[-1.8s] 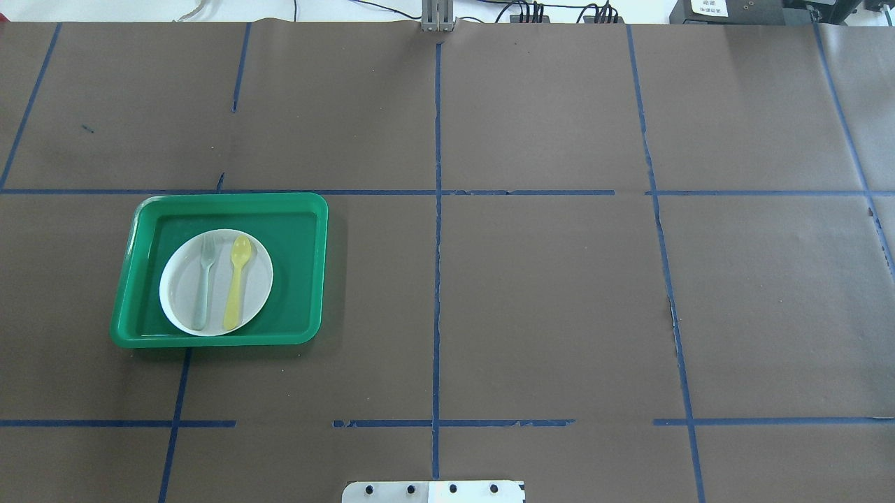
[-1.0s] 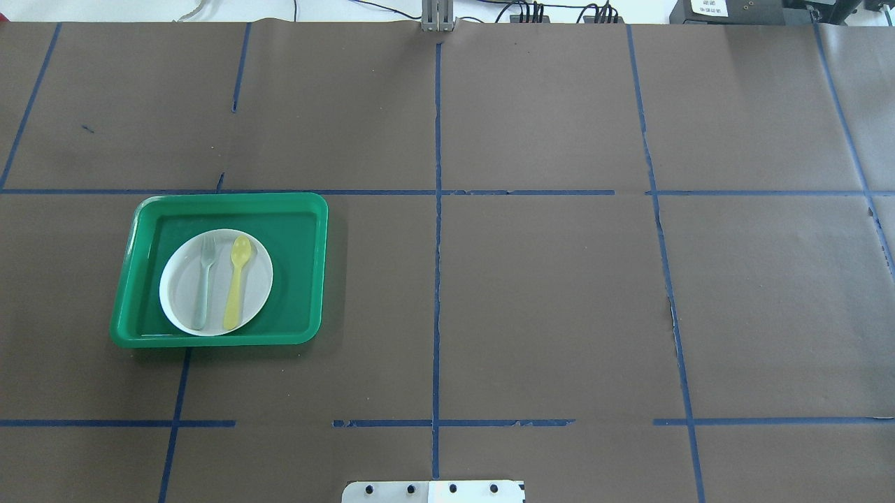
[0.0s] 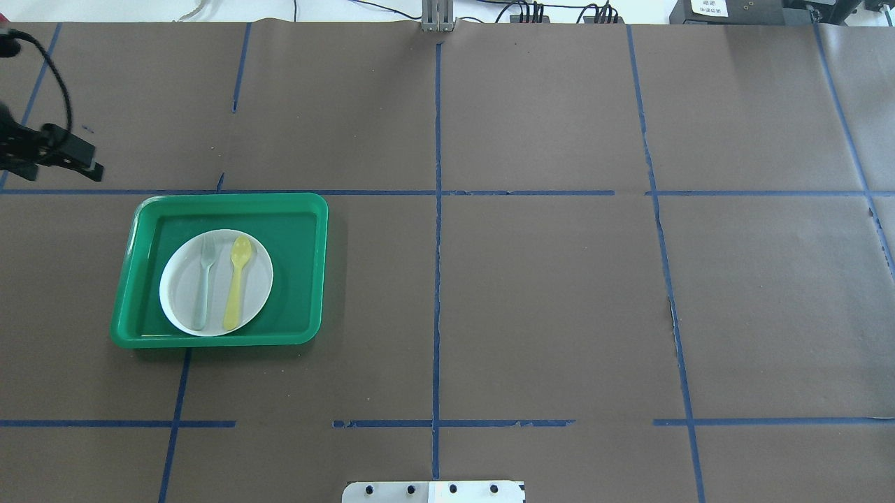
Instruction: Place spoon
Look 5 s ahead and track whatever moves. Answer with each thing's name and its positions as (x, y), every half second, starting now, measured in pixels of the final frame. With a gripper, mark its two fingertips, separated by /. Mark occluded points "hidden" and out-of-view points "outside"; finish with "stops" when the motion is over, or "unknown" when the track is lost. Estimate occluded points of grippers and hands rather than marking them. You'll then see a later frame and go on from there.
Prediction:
yellow plastic spoon: (238, 281) (238, 281) (238, 281) (238, 281) (238, 281) (238, 281) (240, 281) (240, 280) (238, 278) (231, 261) (259, 253)
robot's left gripper: (36, 175)/(97, 177) (155, 223)/(212, 222) (197, 254)/(248, 252) (210, 269)/(252, 268) (215, 278)/(254, 277) (218, 284)/(255, 283) (222, 285)/(255, 285) (231, 286)/(249, 286) (233, 283)/(243, 283) (221, 268)/(231, 268) (252, 254)/(263, 253)

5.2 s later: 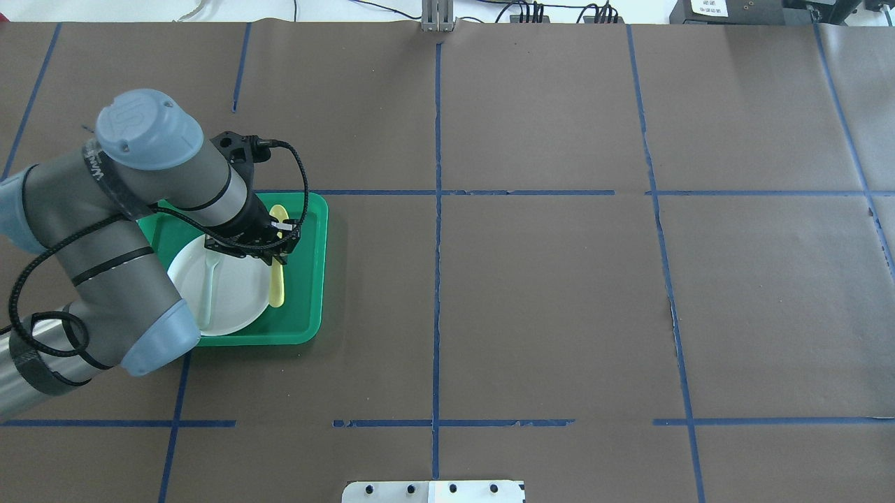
yellow plastic spoon: (278, 254) (285, 268) (291, 280) stops
robot's left gripper: (272, 260)/(282, 259) (289, 276)/(299, 275) (286, 284)/(296, 284) (285, 285)/(296, 284) (267, 284)/(304, 282) (258, 275)/(310, 271) (221, 221)/(278, 213) (112, 119)/(179, 118) outside/(11, 80) outside outside

